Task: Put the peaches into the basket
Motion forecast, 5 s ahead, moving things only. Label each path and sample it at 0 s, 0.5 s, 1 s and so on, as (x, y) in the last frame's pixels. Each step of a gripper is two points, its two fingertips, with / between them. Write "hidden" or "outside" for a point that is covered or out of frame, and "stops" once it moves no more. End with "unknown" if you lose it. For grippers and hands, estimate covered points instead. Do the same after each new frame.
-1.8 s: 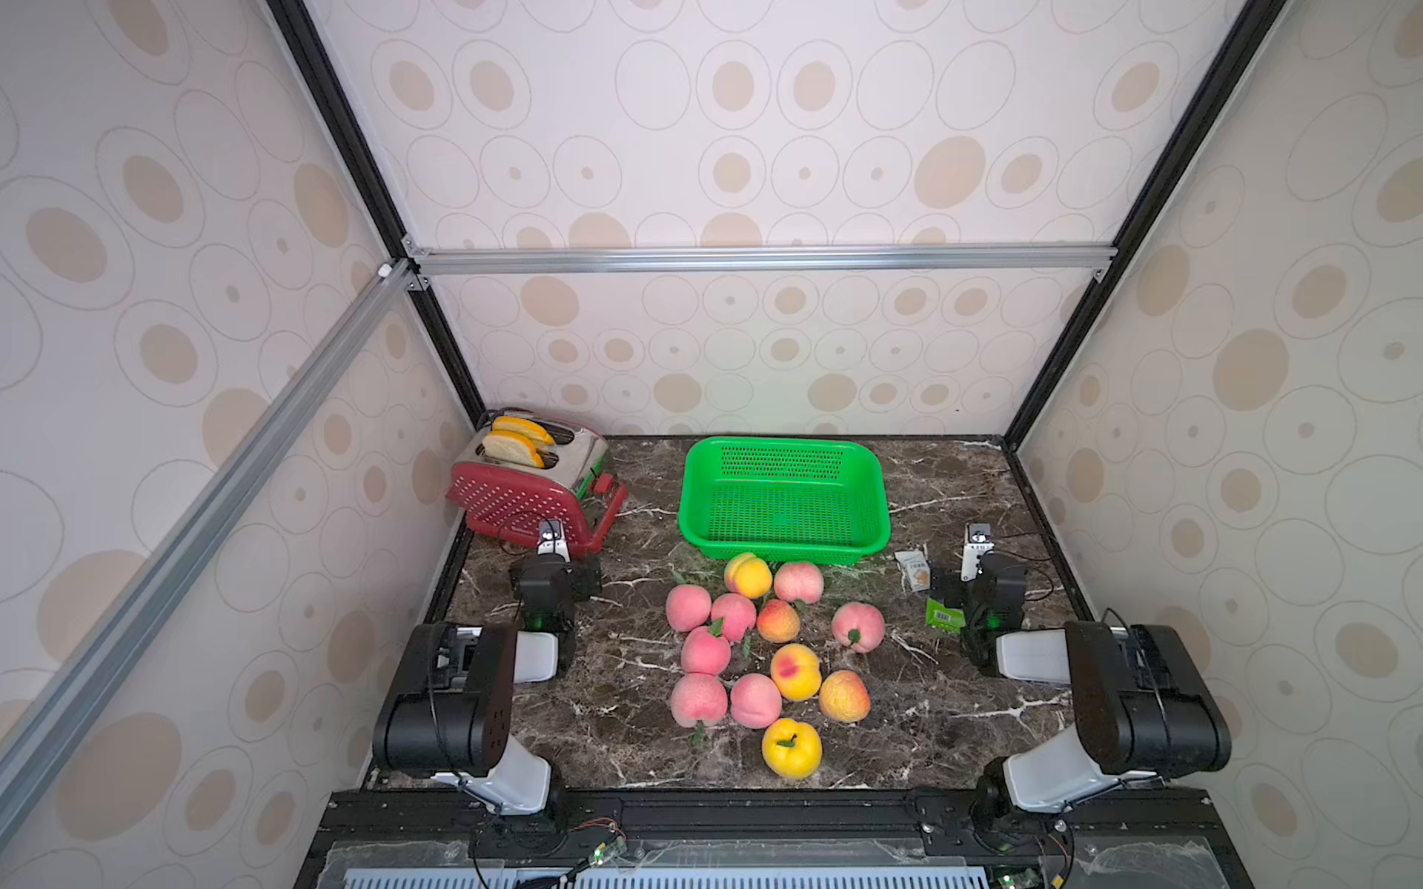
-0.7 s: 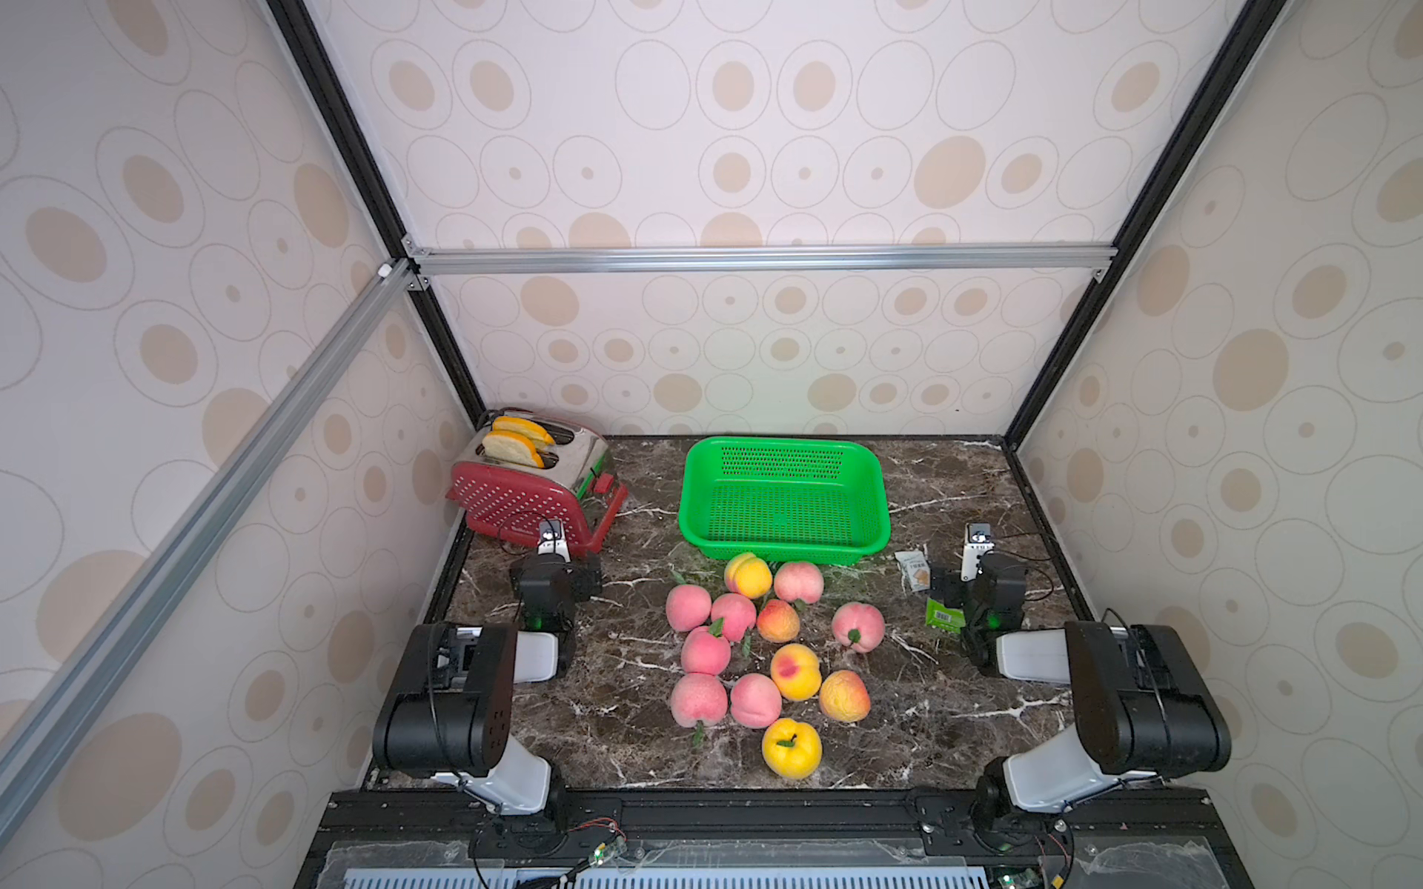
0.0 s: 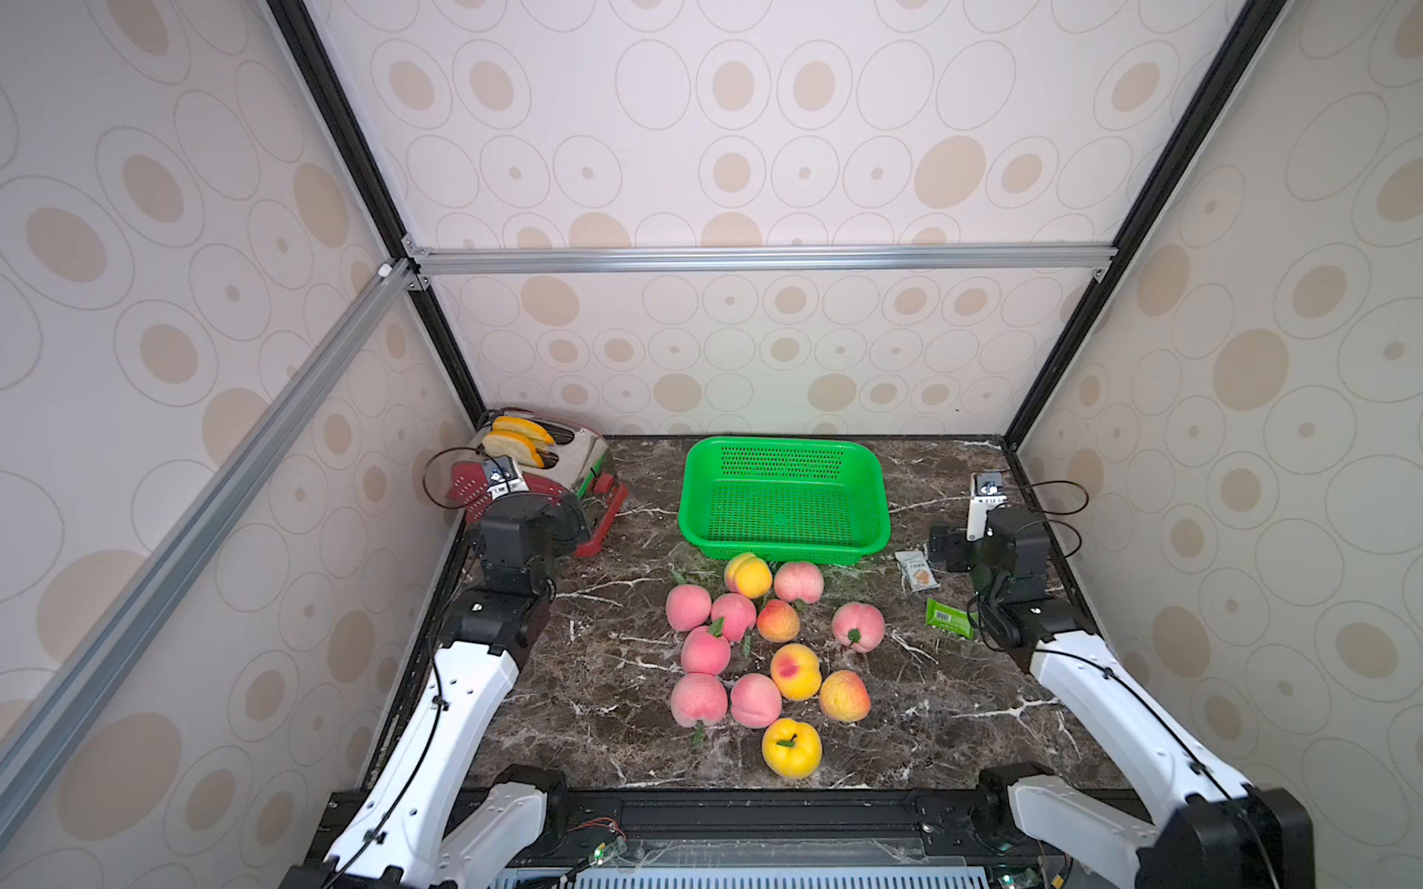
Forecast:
pink peach: (858, 627) (858, 627) (858, 627) (858, 627) (858, 627) (866, 627) (867, 626) (868, 625) (874, 622) (871, 562) (860, 491)
robot's left gripper: (506, 518)/(568, 497) (623, 595)/(682, 594) (653, 613)/(710, 621) (667, 606)/(724, 616) stops
robot's right gripper: (936, 517)/(999, 520) (880, 604)/(937, 595) (864, 644)/(917, 638) (847, 636)/(899, 629) (840, 615)/(891, 610) (837, 619)/(888, 614) (837, 628)/(888, 623) (841, 629)/(885, 625) (848, 625)/(892, 621) (862, 588)/(908, 582) (828, 489)/(871, 480)

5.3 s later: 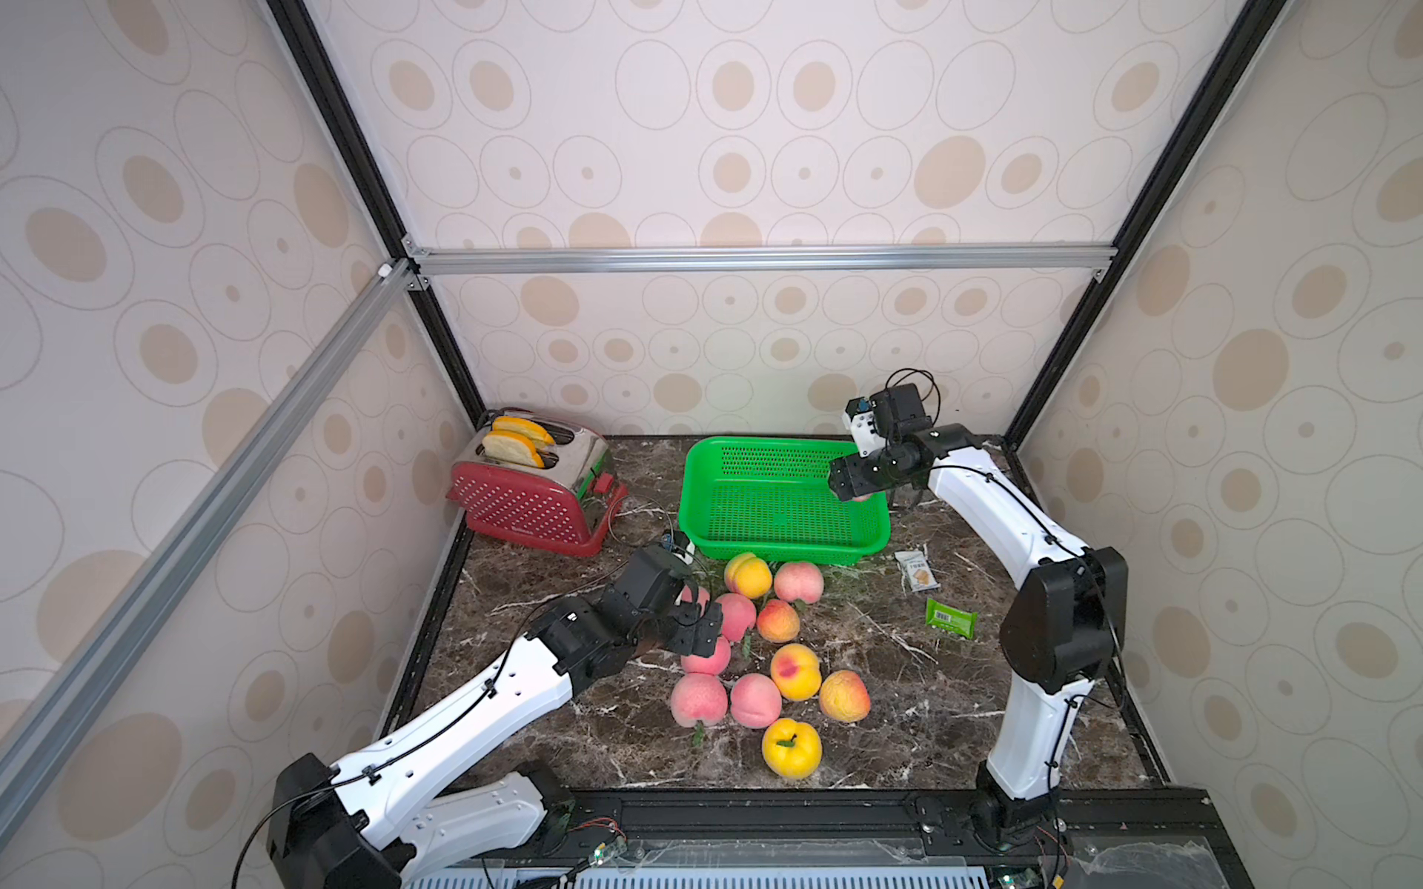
pink peach: (856, 480) (841, 506) (836, 516) stops
robot's left gripper: (664, 608)/(721, 619) (663, 609)/(721, 620) (663, 608)/(721, 620) (666, 602)/(724, 614) (661, 606)/(719, 617) (662, 602)/(720, 612) (634, 585)/(691, 586) (634, 577)/(690, 575) (632, 569)/(686, 563) (645, 579)/(696, 572) (657, 595)/(707, 588)
robot's right gripper: (828, 484)/(869, 478) (817, 512)/(853, 507) (814, 520)/(850, 515) (812, 524)/(848, 519) (813, 505)/(855, 499) (827, 507)/(872, 499) (844, 574)/(892, 561) (843, 610)/(887, 593) stops

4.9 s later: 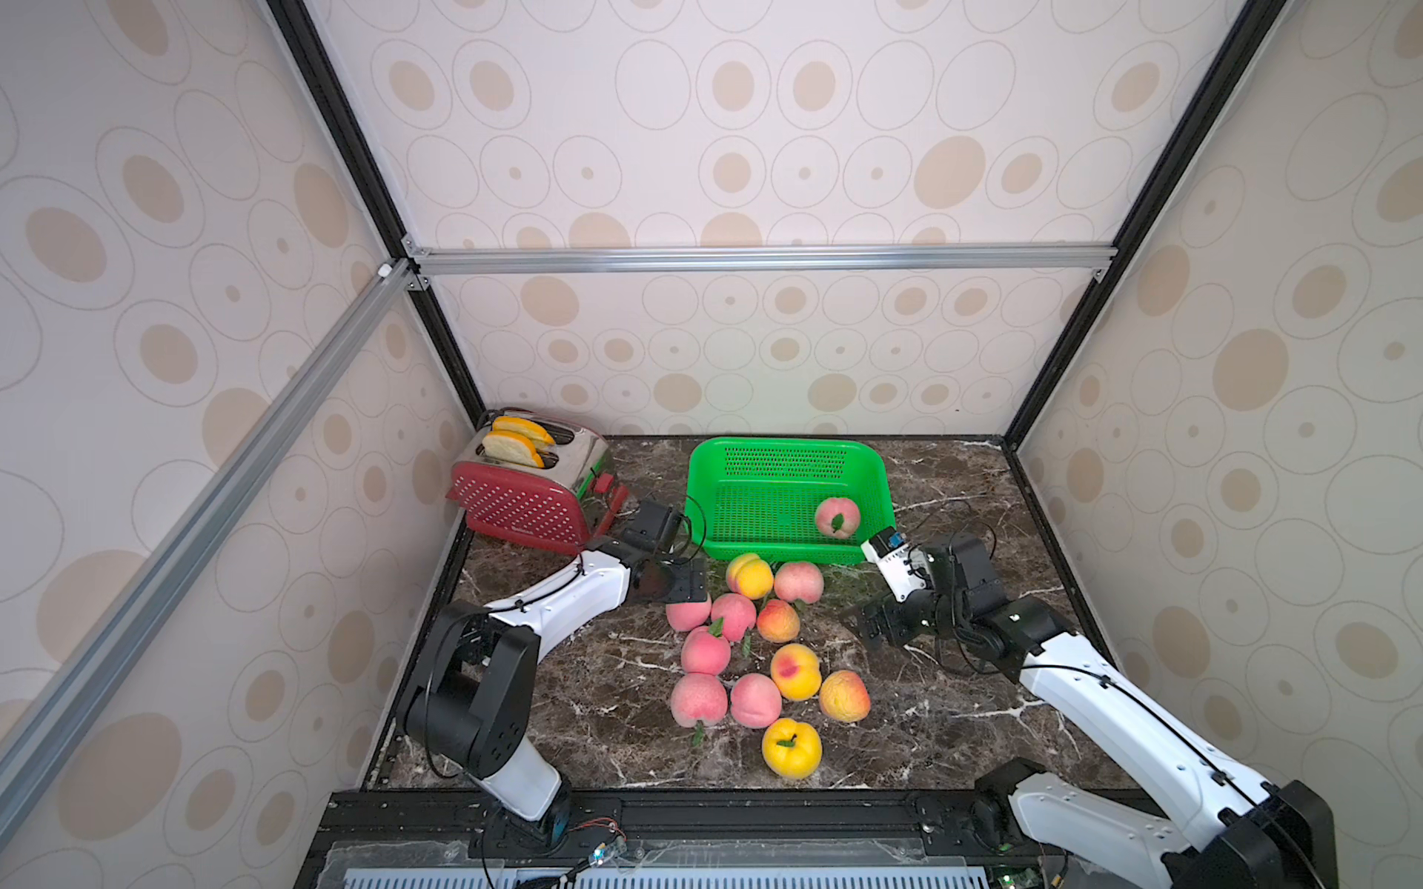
pink peach: (689, 607) (685, 609) (678, 609) (678, 571) (698, 497) (728, 487) (739, 507) stops
robot's left gripper: (654, 593)/(704, 586) (660, 607)/(711, 601) (664, 609)/(704, 605) (656, 581)/(697, 578) (684, 484)/(727, 482) (716, 484)/(754, 484) (726, 506)/(763, 508) (724, 508)/(761, 511) (722, 512)/(761, 516) (719, 510)/(763, 515) (699, 485)/(751, 492)
robot's right gripper: (839, 616)/(881, 598) (839, 617)/(881, 598) (840, 616)/(883, 597) (847, 610)/(892, 592) (857, 601)/(906, 584) (861, 602)/(911, 586) (862, 601)/(912, 585) (861, 600)/(910, 584) (865, 597)/(914, 583) (871, 599)/(920, 585) (870, 609)/(919, 598)

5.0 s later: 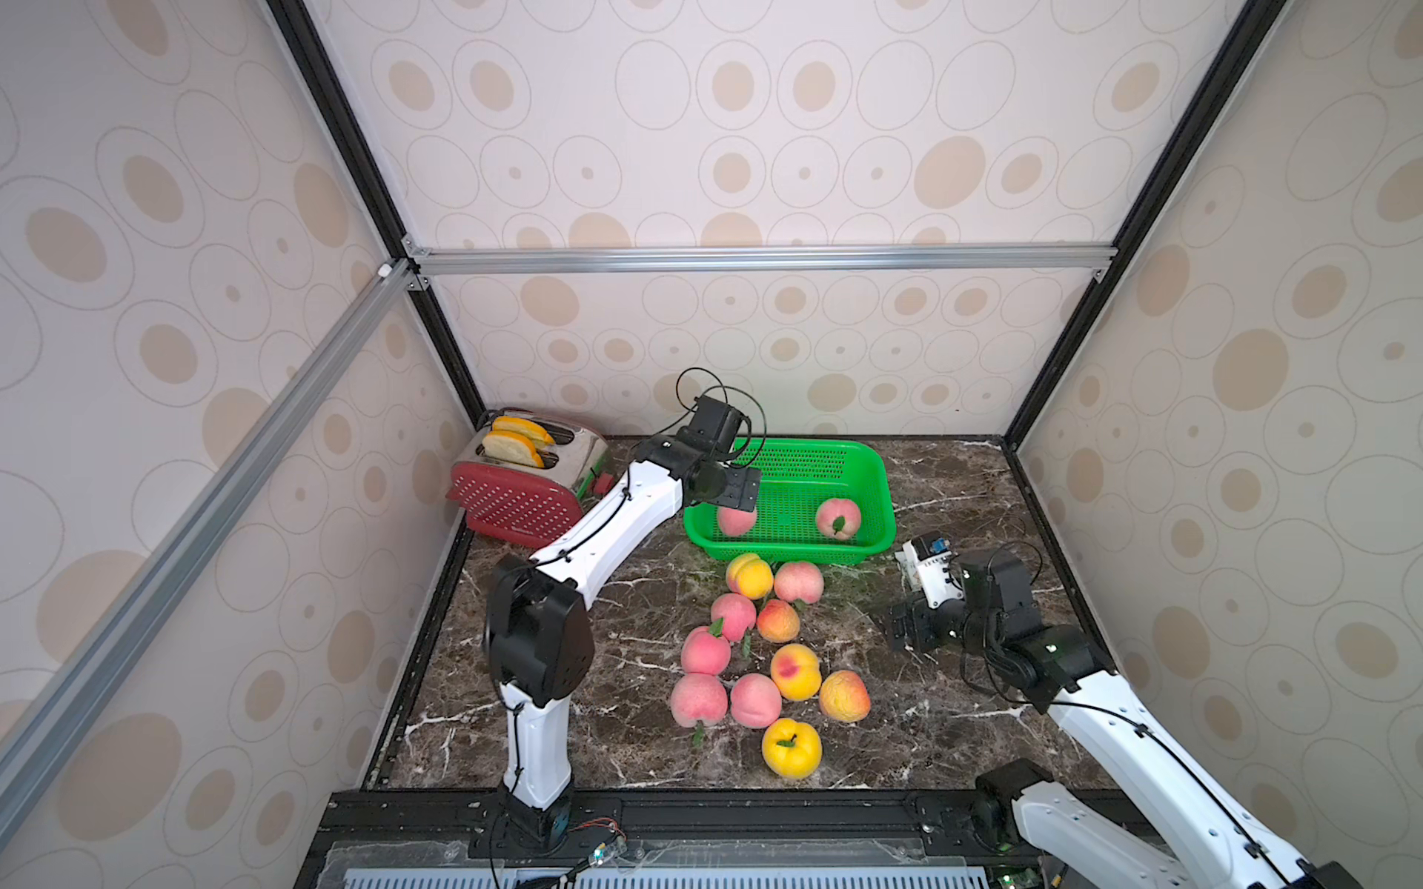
orange peach: (845, 696) (845, 696) (845, 696) (845, 695) (847, 693) (849, 691) (850, 688) (852, 669) (840, 599) (828, 532) (821, 488)
robot's left gripper: (699, 485)/(751, 492) (653, 557)/(710, 564) (647, 581)/(703, 588) (645, 594)/(700, 601) stops
robot's right gripper: (870, 609)/(919, 598) (841, 657)/(888, 644) (832, 690)/(880, 679) (823, 697)/(871, 687) (827, 704)/(869, 696) (829, 701)/(870, 694) (831, 699)/(867, 692) (836, 684)/(872, 677) (820, 605)/(856, 593) (812, 545)/(847, 533) (805, 492)/(838, 486)

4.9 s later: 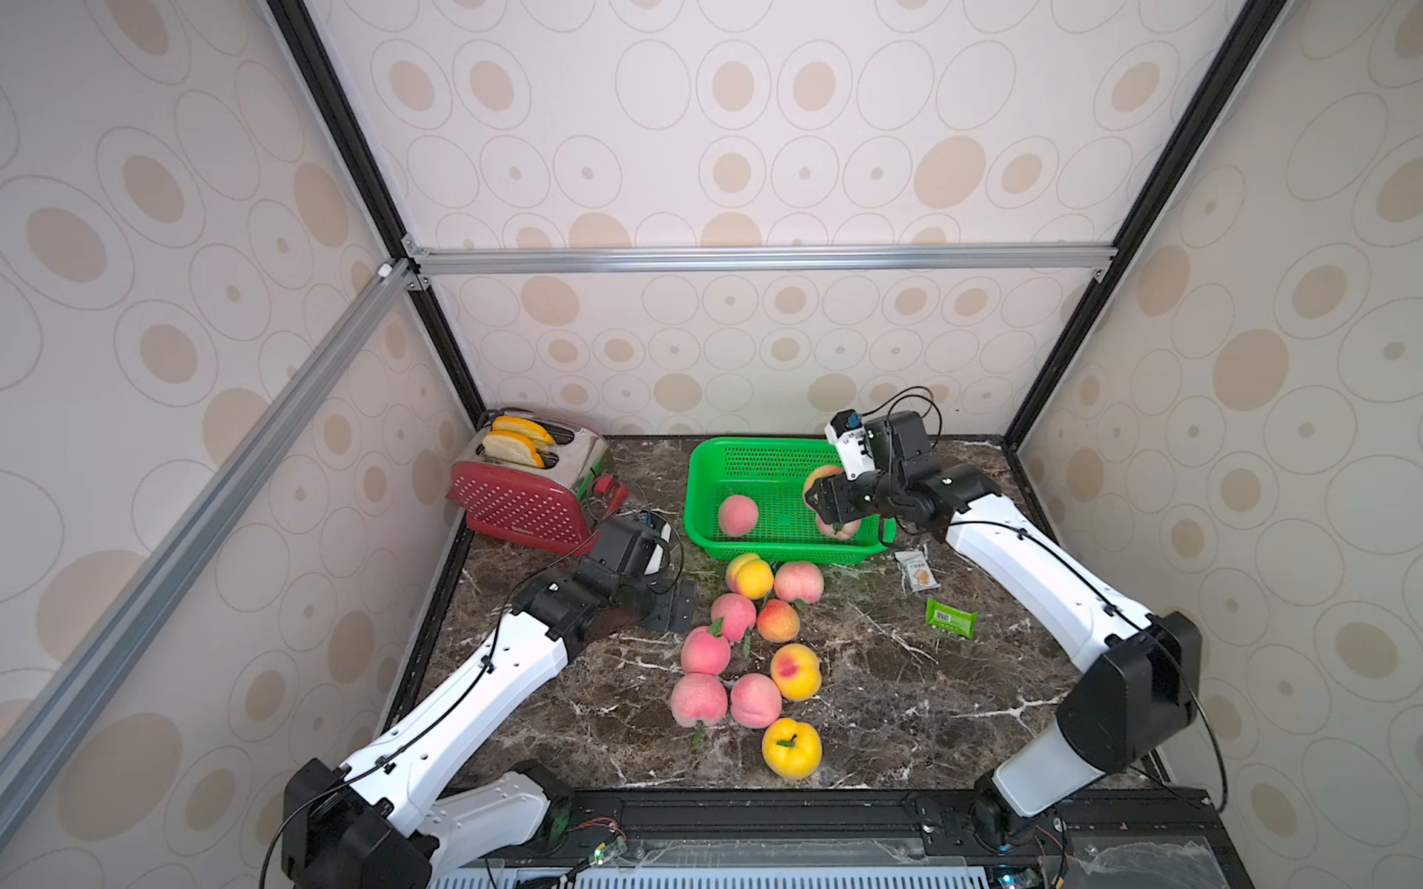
orange peach: (825, 489) (808, 490) (798, 508) (796, 511) (796, 509) (796, 512) stops
robot's left gripper: (641, 593)/(697, 601) (642, 594)/(698, 601) (642, 593)/(698, 601) (642, 593)/(698, 601) (642, 593)/(698, 601) (642, 603)/(698, 609) (642, 608)/(698, 614) (651, 626)/(707, 636) (645, 682)/(701, 691) (661, 692)/(715, 698) (667, 696)/(720, 700)
robot's right gripper: (807, 498)/(841, 492) (790, 498)/(820, 493) (780, 521)/(809, 517) (778, 519)/(807, 515) (779, 519)/(808, 514) (778, 521)/(809, 515) (776, 521)/(813, 514) (794, 514)/(834, 503) (807, 593)/(852, 570) (820, 620)/(867, 599) (829, 619)/(877, 599)

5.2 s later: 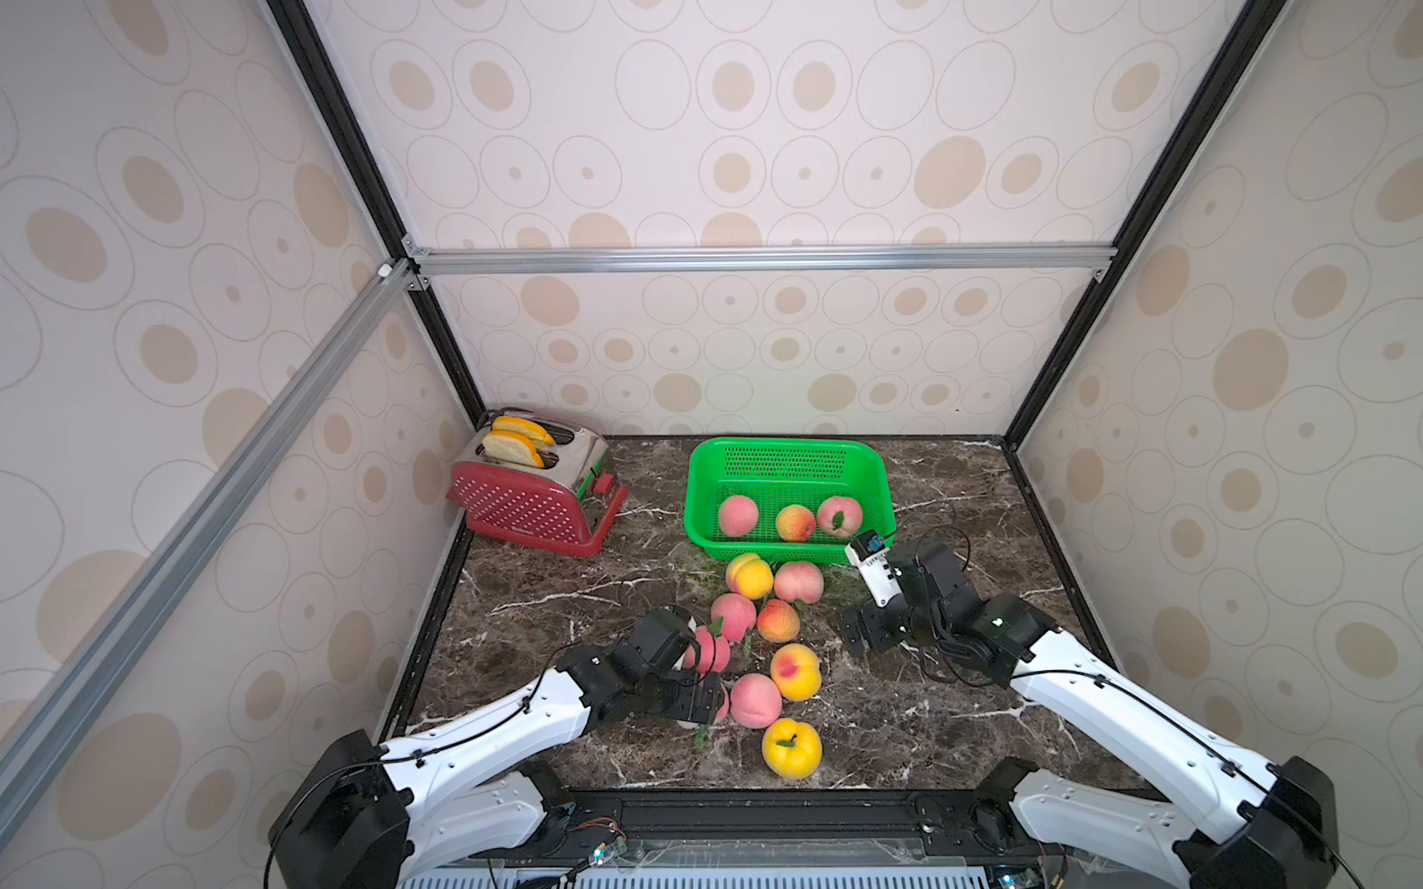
pink peach: (700, 702) (697, 698) (693, 692) (689, 687) (694, 660) (727, 609) (767, 558) (773, 488) (770, 497) (765, 511) (765, 518)
robot's left gripper: (670, 695)/(723, 699) (672, 699)/(719, 703) (668, 701)/(712, 704) (668, 683)/(713, 687) (676, 655)/(722, 661) (714, 598)/(761, 608) (749, 551)/(795, 562) (753, 481)/(794, 486) (751, 501)/(790, 506) (750, 511)/(789, 517) (750, 517)/(788, 523)
robot's right gripper: (829, 620)/(878, 600) (836, 615)/(887, 595) (845, 617)/(897, 598) (848, 615)/(901, 595) (851, 613)/(904, 593) (860, 615)/(914, 595) (867, 622)/(922, 603) stops

